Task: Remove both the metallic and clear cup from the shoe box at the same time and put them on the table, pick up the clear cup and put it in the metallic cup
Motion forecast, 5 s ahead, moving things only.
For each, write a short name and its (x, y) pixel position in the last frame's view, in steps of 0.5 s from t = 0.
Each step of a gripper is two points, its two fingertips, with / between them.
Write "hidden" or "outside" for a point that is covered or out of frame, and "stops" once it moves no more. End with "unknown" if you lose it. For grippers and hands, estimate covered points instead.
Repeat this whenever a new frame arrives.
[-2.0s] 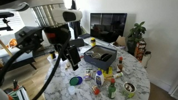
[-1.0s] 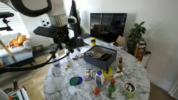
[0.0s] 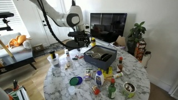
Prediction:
metallic cup: (90, 56) (90, 56) (90, 56) (90, 56) (90, 56) (90, 56) (90, 56) (91, 53) (88, 48) (82, 50) (76, 55)
clear plastic cup: (96, 59) (96, 59) (96, 59) (96, 59) (96, 59) (97, 59) (97, 59) (97, 56) (94, 49) (89, 52) (83, 57)
gripper: (87, 47)/(80, 46) (90, 47)/(82, 46) (92, 52)/(85, 51) (94, 53)/(87, 52) (95, 54)/(89, 53) (94, 56)/(91, 55) (94, 55)/(93, 55) (95, 53)/(95, 53) (93, 46)/(92, 46) (83, 46)/(83, 46) (80, 53)/(79, 53)

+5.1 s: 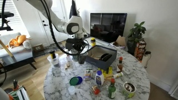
metallic cup: (75, 55) (76, 59) (76, 61) stops
clear plastic cup: (82, 58) (83, 61) (83, 62) stops
gripper: (80, 54)/(79, 54) (81, 59)/(80, 59) (81, 60)/(80, 60) (83, 60)/(78, 59) (84, 58)/(78, 56) (85, 55)/(79, 53) (88, 55)/(81, 54) (88, 57)/(80, 58) (88, 58)/(80, 59) (88, 59)/(82, 59) (87, 60)/(86, 60)

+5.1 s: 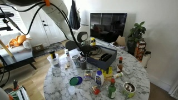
clear plastic cup: (83, 63) (86, 62) (87, 60) (82, 55) (79, 52) (78, 51) (77, 53) (79, 58) (80, 60) stops
gripper: (87, 60)/(86, 60) (90, 60)/(89, 60) (91, 56)/(90, 56) (85, 51)/(84, 51) (83, 47)/(82, 47) (78, 47)/(77, 47) (80, 50)/(79, 50) (81, 54)/(80, 54) (84, 56)/(79, 55) (87, 49)/(79, 48) (84, 41)/(76, 40)

